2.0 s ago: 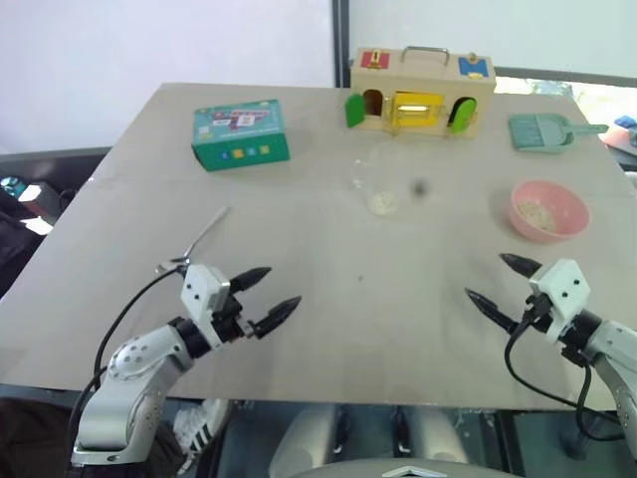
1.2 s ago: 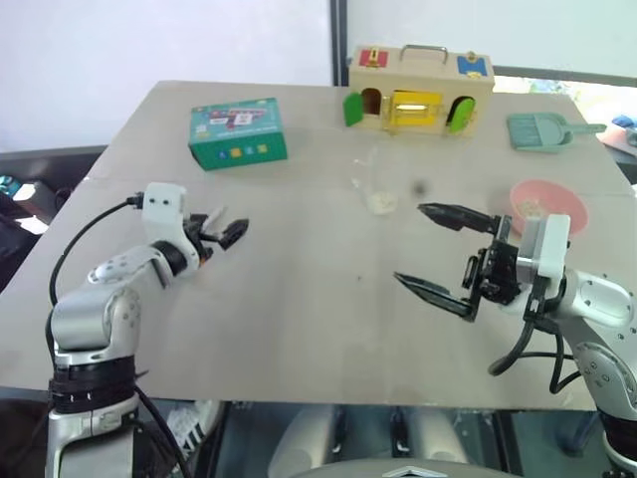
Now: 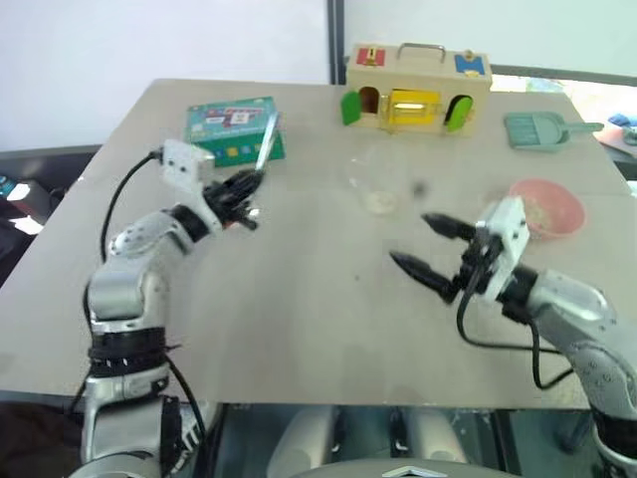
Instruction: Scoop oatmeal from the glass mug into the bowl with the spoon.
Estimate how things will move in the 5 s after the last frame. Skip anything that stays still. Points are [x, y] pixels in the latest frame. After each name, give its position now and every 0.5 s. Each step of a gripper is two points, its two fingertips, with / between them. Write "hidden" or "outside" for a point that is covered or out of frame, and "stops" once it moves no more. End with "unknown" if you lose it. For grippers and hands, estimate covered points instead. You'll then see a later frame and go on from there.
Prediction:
metal spoon: [260, 169] [341, 213] [348, 212] [389, 223] [409, 217] [429, 210] [433, 205] [452, 186] [458, 179] stops
left gripper: [259, 169]/[264, 173] [337, 212]/[341, 217] [345, 211]/[349, 216] [305, 160]/[338, 197] [319, 161]/[353, 184] [333, 162]/[368, 171] [349, 163]/[355, 165] [354, 156]/[362, 158] [358, 152]/[372, 157] [365, 150]/[373, 152] [365, 150]/[372, 152]
right gripper: [388, 252]/[420, 215] [349, 179]/[380, 169] [356, 198]/[364, 194] [404, 208]/[412, 205] [425, 203]/[432, 200] [446, 197]/[453, 195] [449, 192]/[456, 190] [469, 172]/[477, 170] [476, 165]/[484, 163] stops

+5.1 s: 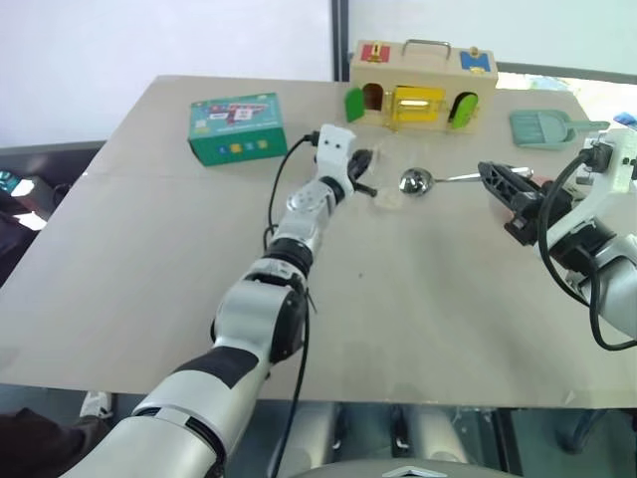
metal spoon: [461, 178] [460, 183] [462, 191] [465, 193] [465, 192] [466, 192] [467, 192] [468, 193] [488, 166] [499, 145] [486, 169]
clear glass mug: [391, 173] [395, 173] [400, 174] [408, 176] [417, 180] [422, 181] [421, 180] [420, 180] [419, 172] [436, 166] [458, 170]
left gripper: [365, 150]/[372, 152] [362, 152]/[381, 158] [373, 148]/[387, 157] [380, 153]/[393, 162] [376, 161]/[395, 171] [377, 163]/[400, 173] [382, 162]/[400, 170] [386, 162]/[396, 166] [390, 150]/[397, 153] [411, 137]/[417, 143] [433, 136]/[437, 143]
right gripper: [478, 164]/[486, 162] [475, 170]/[483, 168] [477, 177]/[485, 175] [481, 179]/[489, 177] [481, 179]/[489, 177] [482, 179]/[490, 177] [483, 179]/[491, 177] [484, 180]/[492, 178] [503, 151]/[511, 148] [507, 131]/[515, 126] [489, 160]/[496, 154]

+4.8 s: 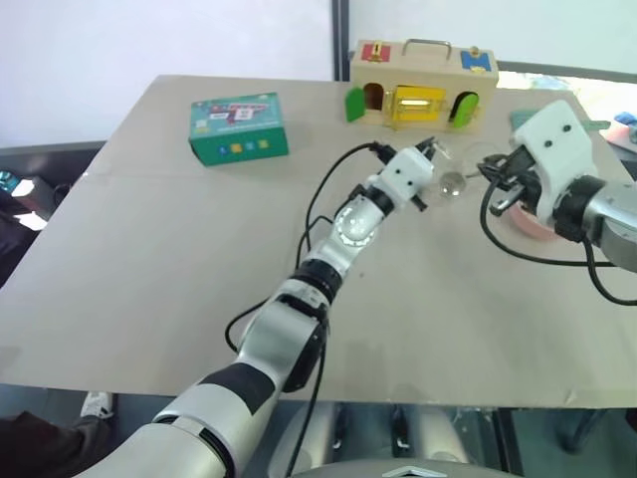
metal spoon: [480, 173] [496, 163] [513, 153] [493, 164] [468, 179] [499, 159] [533, 149] [573, 159] [609, 176] [601, 192] [540, 155]
clear glass mug: [459, 171] [456, 169] [454, 166] [461, 165] [455, 165] [452, 160] [449, 169] [461, 170] [475, 166] [474, 160] [438, 176]
left gripper: [433, 137]/[437, 144] [433, 135]/[438, 141] [434, 132]/[439, 139] [443, 132]/[447, 138] [436, 129]/[441, 136] [425, 122]/[430, 129] [424, 136]/[429, 143] [440, 134]/[445, 140] [456, 126]/[461, 132] [451, 120]/[457, 126] [414, 143]/[419, 148]
right gripper: [477, 166]/[484, 159] [507, 151]/[514, 146] [536, 136]/[544, 132] [505, 157]/[513, 151] [475, 171]/[481, 167] [521, 147]/[528, 144] [570, 141]/[578, 138] outside outside [592, 189]/[600, 182] [568, 146]/[576, 142]

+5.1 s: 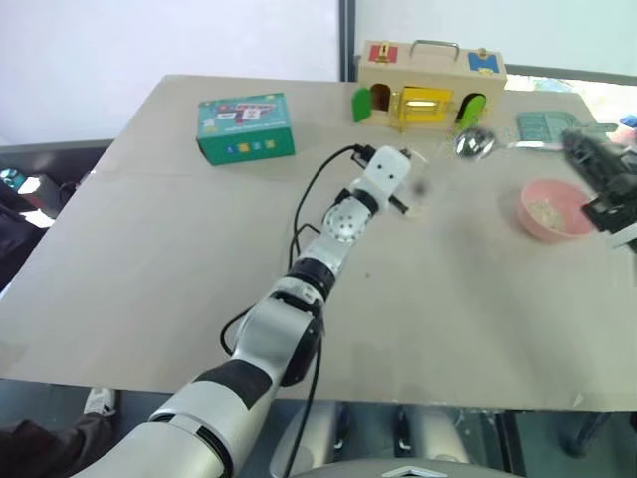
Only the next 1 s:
metal spoon: [526, 145] [501, 166] [366, 194]
clear glass mug: [429, 180] [427, 183] [349, 199]
left gripper: [405, 149]/[410, 153] [404, 150]/[409, 155] [317, 179]/[324, 181]
right gripper: [562, 135]/[570, 131] [520, 154]/[527, 151] [447, 250]/[478, 219]

